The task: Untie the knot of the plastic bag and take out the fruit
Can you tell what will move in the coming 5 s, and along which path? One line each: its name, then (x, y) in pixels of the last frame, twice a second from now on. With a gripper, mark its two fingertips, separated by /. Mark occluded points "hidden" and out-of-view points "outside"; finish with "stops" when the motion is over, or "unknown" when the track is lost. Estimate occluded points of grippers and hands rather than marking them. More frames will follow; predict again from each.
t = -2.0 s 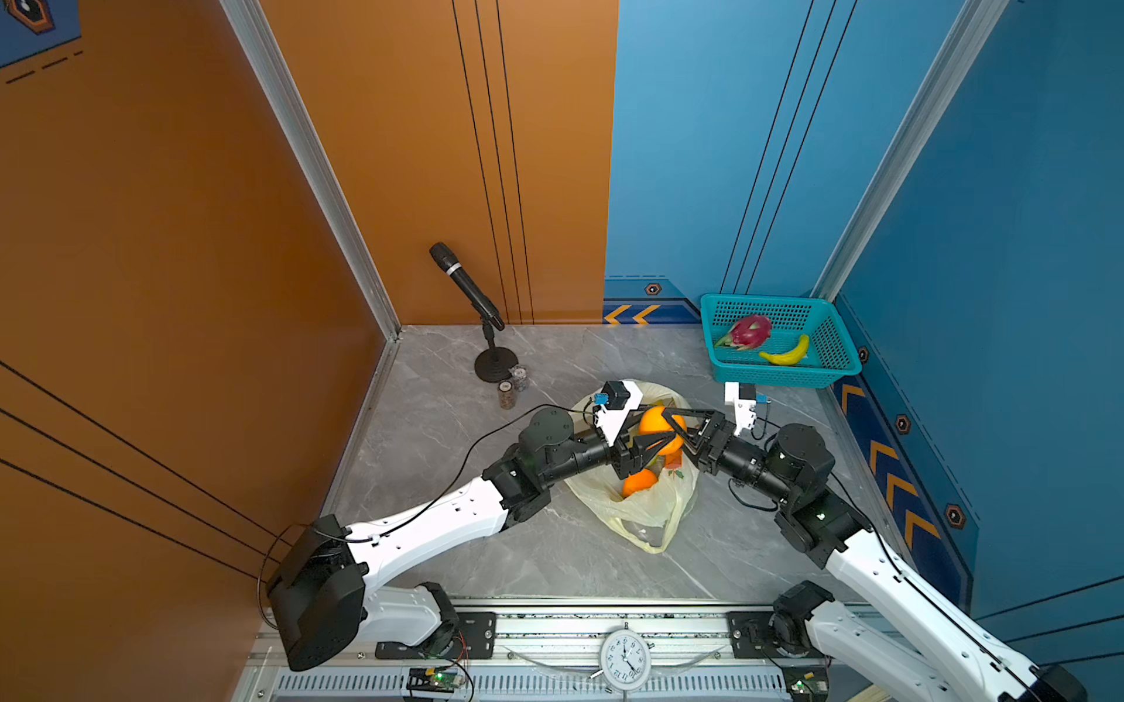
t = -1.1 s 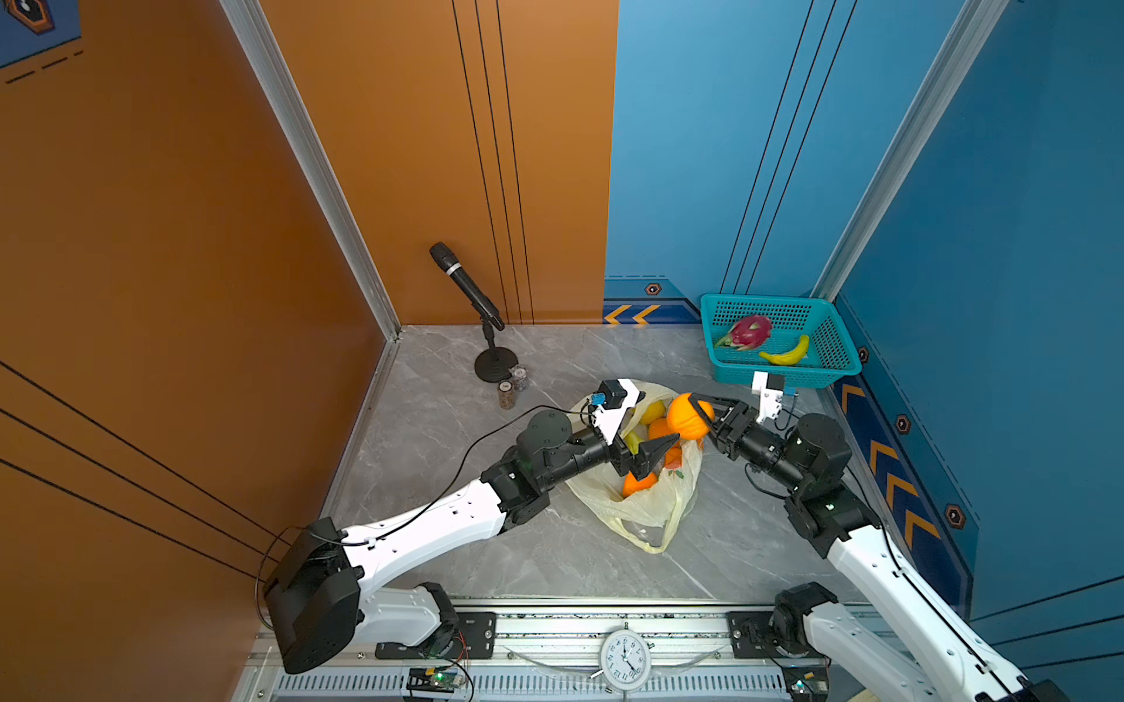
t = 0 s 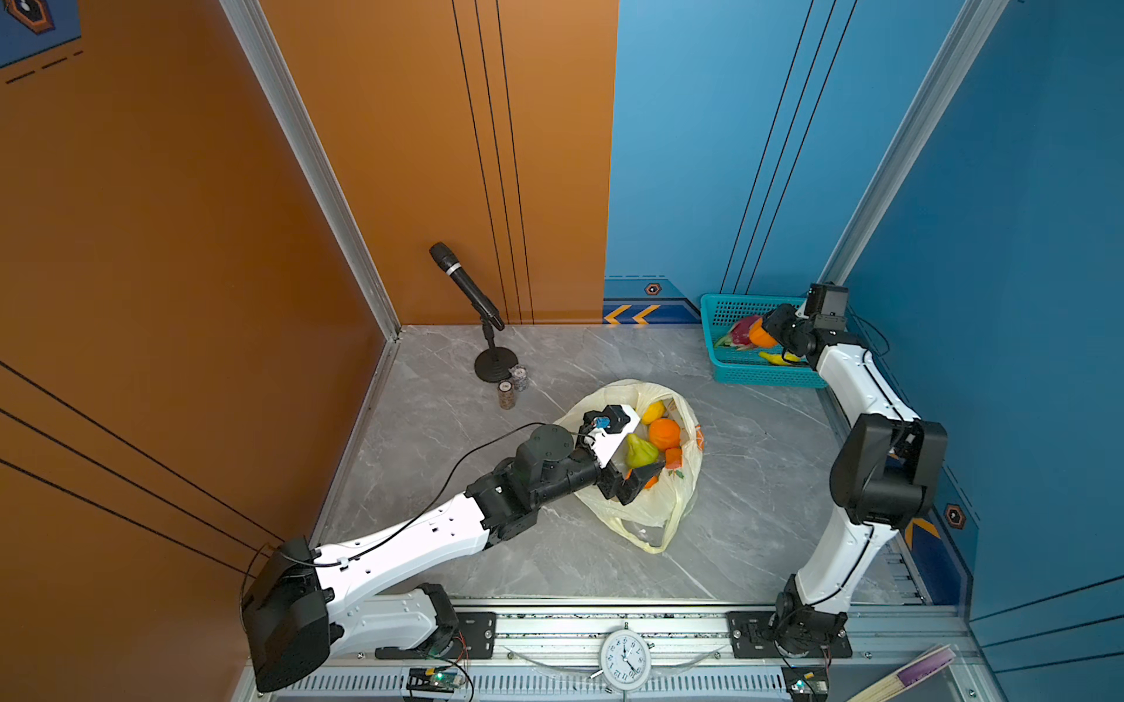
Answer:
orange: (764, 332) (743, 342) (735, 354) (742, 356) (746, 357) stops
robot's left gripper: (632, 422)/(663, 465) (643, 432)/(675, 475) (636, 434)/(669, 475) (626, 440)/(661, 474) (614, 446)/(647, 460) (610, 441)/(648, 443) (618, 451)/(658, 450) (622, 454)/(656, 454) (625, 450)/(651, 452) (628, 446)/(654, 449) (626, 451)/(651, 459)
robot's right gripper: (767, 316)/(781, 328) (745, 324)/(759, 334) (730, 342)/(750, 356) (755, 291)/(784, 312) (725, 343)/(761, 361) (686, 423)/(721, 436) (694, 448)/(730, 461) (696, 451)/(732, 464) (687, 461)/(725, 474) (688, 453)/(722, 465) (689, 439)/(723, 450)

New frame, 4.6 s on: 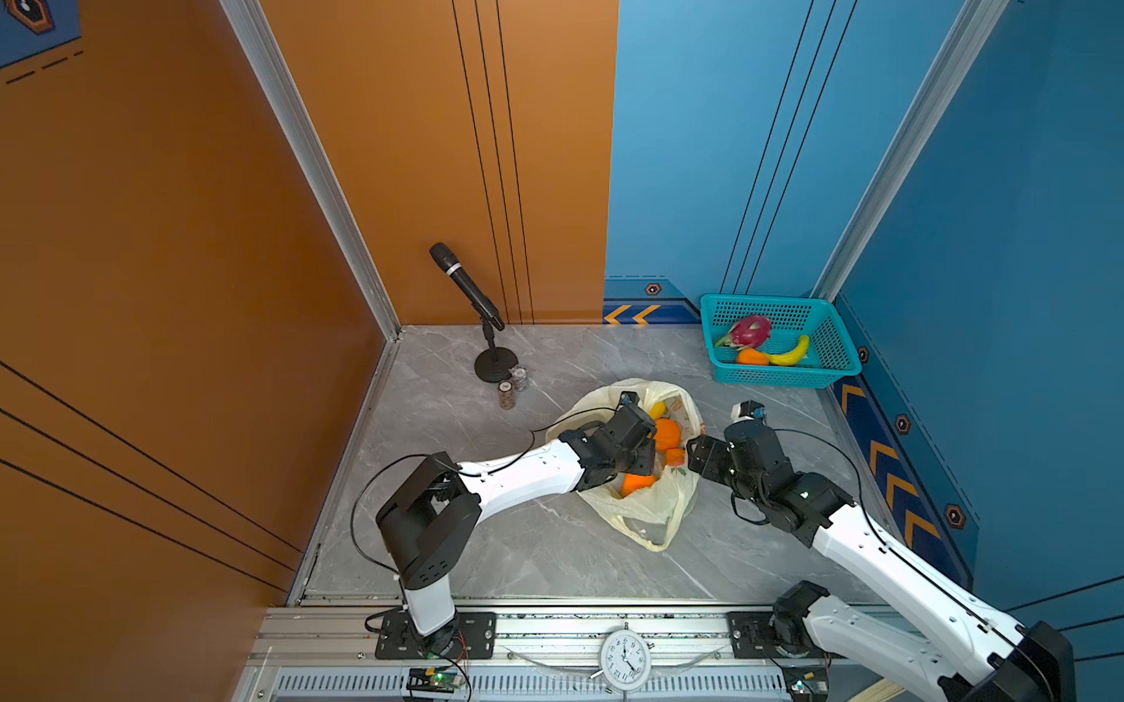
green pear: hidden hidden (646, 443) (663, 444) (673, 442) (675, 436) (690, 404) hidden hidden hidden (773, 342)
robot's left gripper: (628, 450)/(654, 454) (624, 451)/(649, 462) (635, 426)/(658, 446) (661, 432)/(679, 462) (666, 423)/(684, 453) (665, 418)/(688, 456) (648, 406)/(680, 451) (622, 415)/(656, 459) (620, 421)/(653, 465) (628, 424)/(658, 466) (628, 418)/(659, 456)
robot's right gripper: (689, 444)/(723, 456) (690, 436)/(726, 449) (686, 428)/(719, 438) (657, 430)/(679, 432) (642, 436)/(654, 438) (646, 431)/(655, 435) (671, 398)/(682, 407) (716, 324)/(734, 342) (746, 308)/(771, 325) (756, 327)/(781, 341) (770, 327)/(790, 347)

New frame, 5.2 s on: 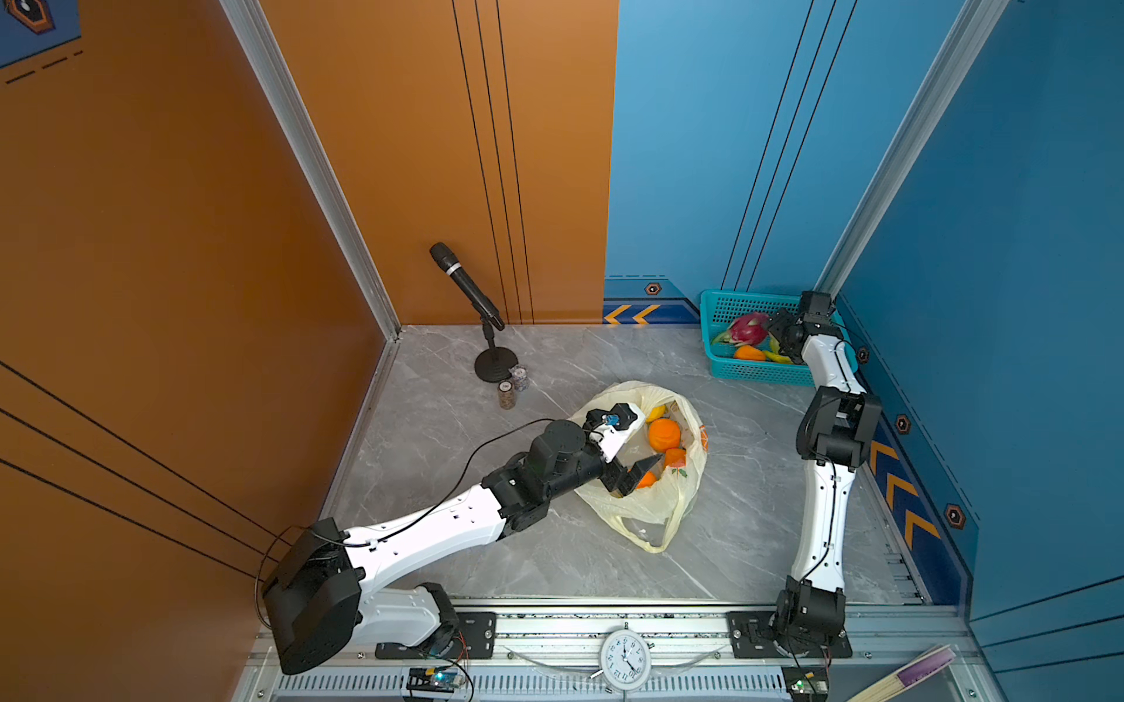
robot's left gripper: (629, 418)/(659, 456) (627, 418)/(659, 453) (623, 430)/(656, 464) (622, 451)/(651, 474) (632, 472)/(654, 486) (641, 466)/(663, 480) (650, 446)/(675, 458) (658, 453)/(689, 466) (664, 456)/(686, 463) (663, 456)/(685, 463) (662, 462)/(684, 475)
robot's right gripper: (770, 322)/(793, 347) (774, 316)/(800, 343) (769, 298)/(806, 324) (715, 376)/(755, 392) (668, 452)/(711, 457) (688, 489)/(706, 489) (686, 497)/(704, 497) (687, 496)/(705, 495) (685, 495)/(711, 494) (687, 481)/(724, 483) (691, 468)/(733, 472)

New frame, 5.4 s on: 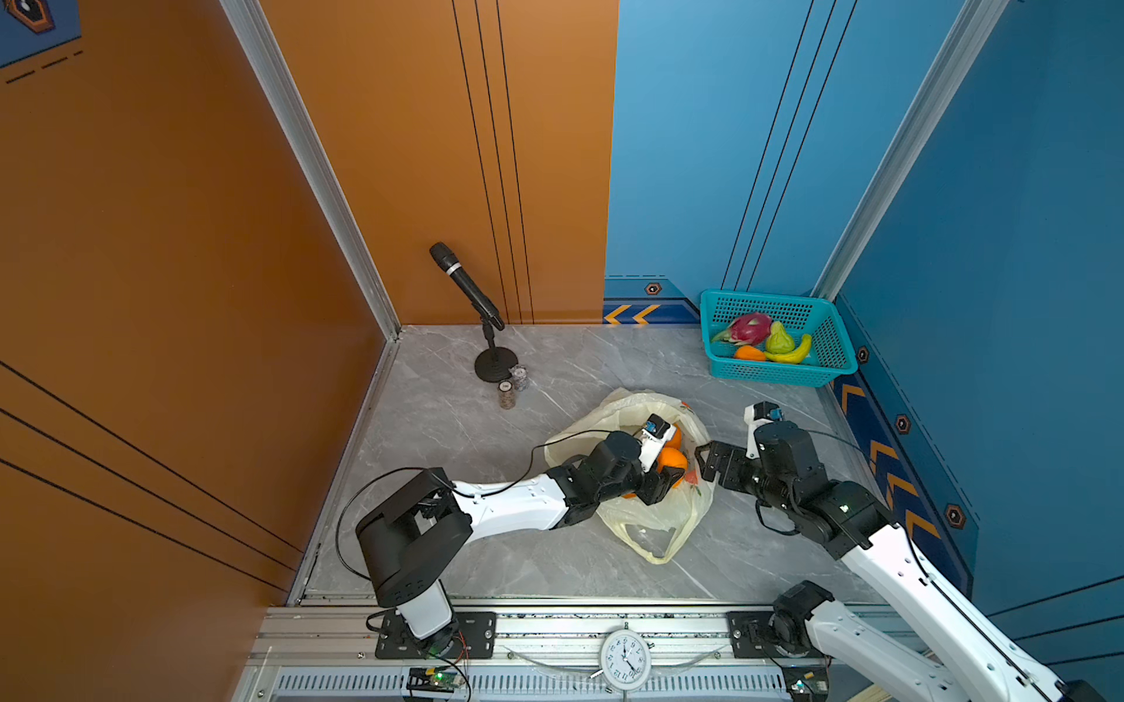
orange: (671, 462) (681, 444) (696, 448) (697, 452) (712, 415) (722, 383) (726, 359) (729, 336) (725, 339) (721, 349) (720, 349)
robot's left gripper: (663, 456)/(683, 473) (680, 429)/(699, 453) (694, 429)/(711, 459) (695, 426)/(713, 461) (668, 403)/(701, 450) (633, 416)/(668, 461) (625, 420)/(659, 466) stops
robot's right gripper: (697, 451)/(738, 462) (690, 426)/(715, 439) (679, 431)/(695, 440) (678, 434)/(689, 440) (699, 407)/(710, 416) (731, 342)/(744, 356) (748, 304)/(762, 319) (735, 301)/(748, 315) (715, 325)/(733, 335) (711, 341)/(735, 351) (726, 305)/(756, 318)

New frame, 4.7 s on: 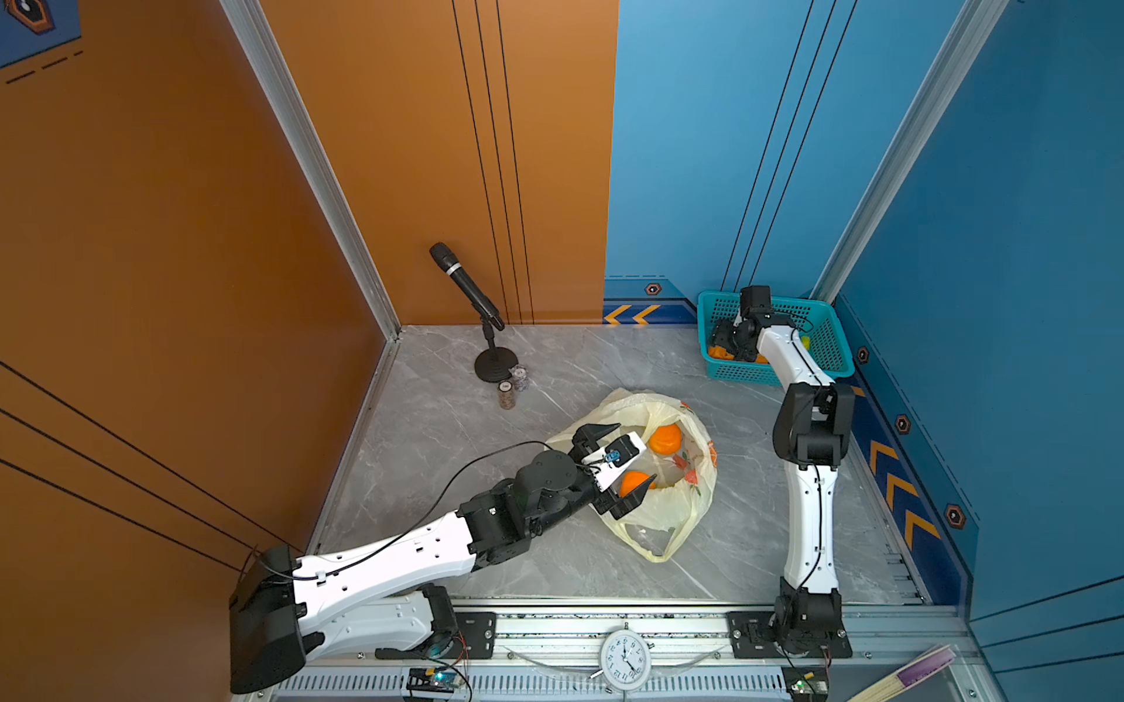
robot's left gripper: (620, 428)/(653, 475) (620, 428)/(656, 472) (618, 438)/(655, 477) (612, 445)/(646, 471) (608, 470)/(634, 488) (614, 500)/(637, 517) (614, 482)/(642, 500) (622, 472)/(651, 490) (622, 474)/(658, 497) (632, 476)/(656, 492) (636, 463)/(660, 481)
robot's right gripper: (712, 337)/(738, 348) (730, 301)/(763, 316) (720, 355)/(760, 368) (689, 427)/(730, 435) (665, 480)/(709, 486) (663, 492)/(709, 497) (670, 508)/(707, 511) (671, 516)/(709, 519) (671, 517)/(710, 520) (673, 515)/(715, 519) (677, 488)/(721, 497)

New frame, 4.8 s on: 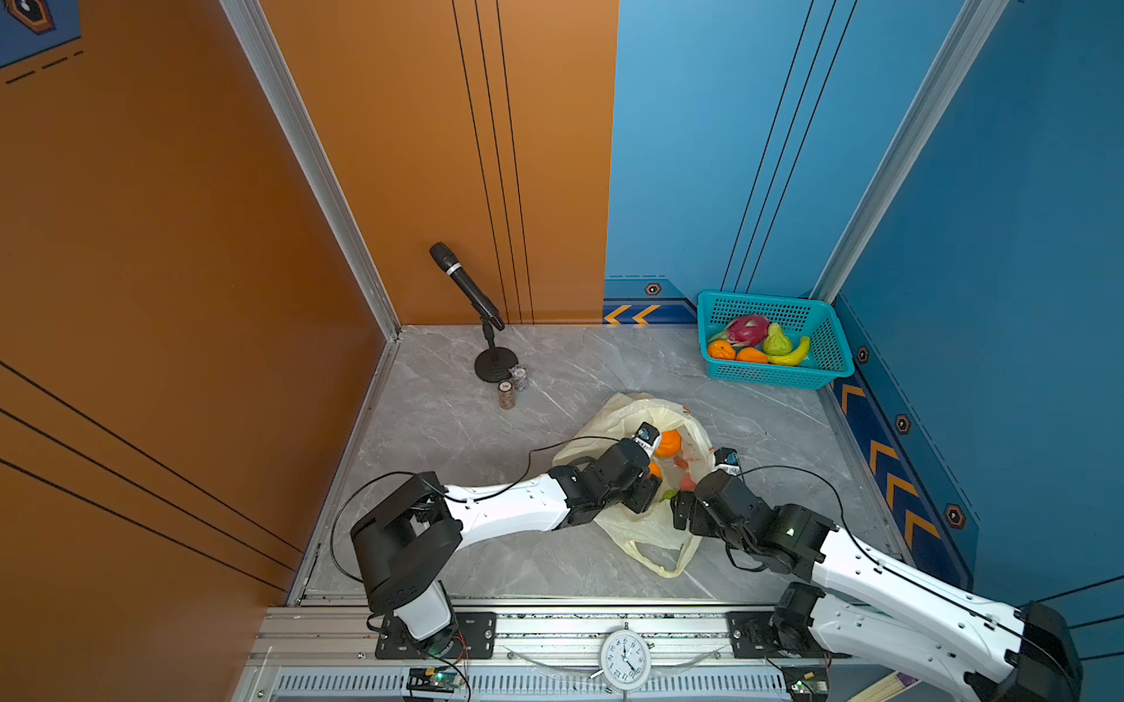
orange: (648, 472) (659, 467) (670, 463) (681, 452) (693, 434) (711, 406) (749, 356) hidden hidden hidden (812, 363)
robot's left gripper: (635, 466)/(659, 482) (646, 451)/(668, 472) (665, 443)/(685, 472) (674, 447)/(692, 478) (665, 436)/(694, 481) (649, 426)/(682, 471) (640, 431)/(674, 476) (641, 431)/(674, 477) (638, 426)/(671, 471) (632, 419)/(665, 461) (632, 420)/(666, 460)
robot's right gripper: (673, 502)/(717, 508) (691, 465)/(731, 479) (670, 455)/(691, 468) (661, 457)/(671, 464) (668, 453)/(677, 458) (706, 396)/(716, 404) (745, 339)/(758, 350) (777, 320)/(794, 332) (796, 317)/(813, 328) (804, 341)/(821, 350) (805, 349)/(828, 362)

